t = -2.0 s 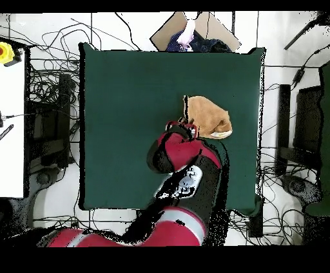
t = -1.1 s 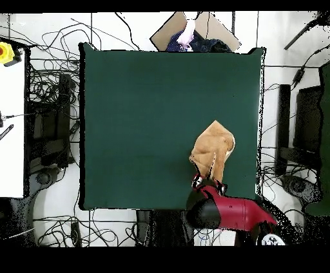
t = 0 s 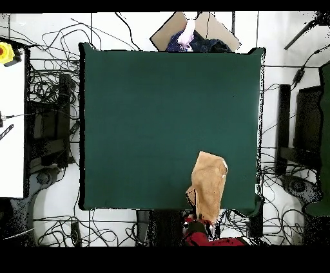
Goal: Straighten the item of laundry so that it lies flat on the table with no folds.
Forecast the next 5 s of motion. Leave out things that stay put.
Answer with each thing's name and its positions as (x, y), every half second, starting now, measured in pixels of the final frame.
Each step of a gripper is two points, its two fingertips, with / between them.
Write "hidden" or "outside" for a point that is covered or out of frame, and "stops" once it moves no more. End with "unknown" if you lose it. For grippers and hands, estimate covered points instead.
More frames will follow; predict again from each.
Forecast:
tan towel: (208, 184) (205, 180) (204, 179) (204, 179) (205, 184) (209, 196) (209, 196) (208, 195) (205, 196) (200, 195) (197, 192)
gripper: (196, 214)/(196, 214) (192, 205)/(192, 205) (187, 205)/(187, 205) (187, 203)/(187, 203) (194, 210)/(194, 210) (202, 222)/(202, 222) (202, 221)/(202, 221) (193, 218)/(193, 218) (188, 219)/(188, 219) (172, 209)/(172, 209) (168, 198)/(168, 198)

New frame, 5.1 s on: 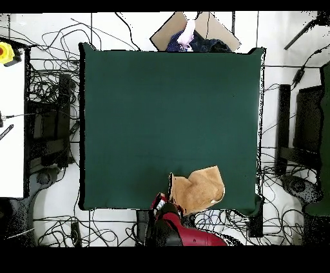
tan towel: (196, 192) (193, 184) (189, 178) (183, 170) (178, 164) (174, 161) (170, 158) (171, 158) (167, 157) stops
gripper: (168, 197)/(168, 197) (166, 182)/(166, 182) (162, 172)/(162, 172) (154, 163)/(154, 163) (151, 159)/(151, 159) (147, 155)/(147, 155) (141, 154)/(141, 154) (144, 154)/(149, 155) (144, 150)/(153, 151) (149, 150)/(159, 150) (163, 157)/(172, 154)

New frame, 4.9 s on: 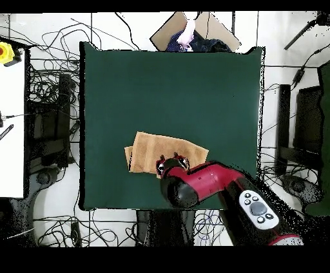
gripper: (162, 156)/(171, 154) (162, 156)/(169, 150) (153, 171)/(156, 162) (149, 167)/(151, 158) (146, 158)/(149, 150) (144, 156)/(147, 148) (148, 148)/(152, 140) (154, 144)/(158, 136) stops

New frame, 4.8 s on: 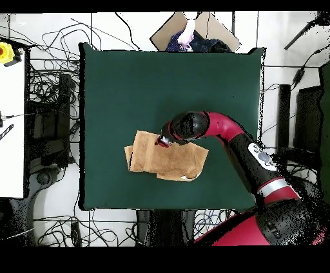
tan towel: (167, 157) (167, 157) (167, 157) (167, 157) (165, 159) (163, 163) (161, 167) (161, 169) (161, 169) (162, 168) (163, 167)
gripper: (154, 143)/(158, 136) (155, 143)/(158, 136) (155, 143)/(158, 136) (154, 143)/(158, 136) (150, 144)/(153, 138) (144, 154)/(147, 148) (142, 158)/(144, 152) (141, 158)/(141, 158) (140, 158)/(140, 158) (143, 158)/(143, 158) (150, 155)/(150, 155)

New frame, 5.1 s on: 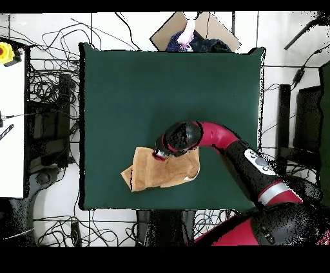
tan towel: (163, 166) (164, 164) (165, 160) (164, 153) (164, 141) (163, 126) (162, 121) stops
gripper: (152, 153)/(152, 153) (156, 149)/(156, 149) (156, 141)/(156, 141) (153, 132)/(153, 132) (155, 111)/(155, 111) (159, 93)/(159, 93) (159, 85)/(159, 85) (159, 86)/(162, 77) (157, 84)/(160, 75) (154, 94)/(157, 85) (149, 123)/(151, 113)

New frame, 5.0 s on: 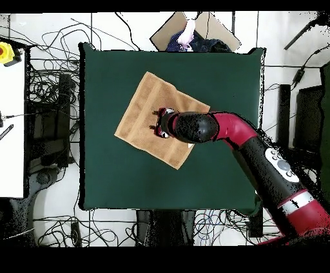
gripper: (150, 128)/(152, 118) (169, 154)/(171, 144) (184, 168)/(187, 158) (185, 163)/(188, 155) (182, 165)/(185, 158) (180, 171)/(184, 164) (176, 170)/(180, 163) (172, 160)/(175, 153) (160, 159)/(163, 151) (158, 174)/(160, 166) (159, 178)/(161, 170)

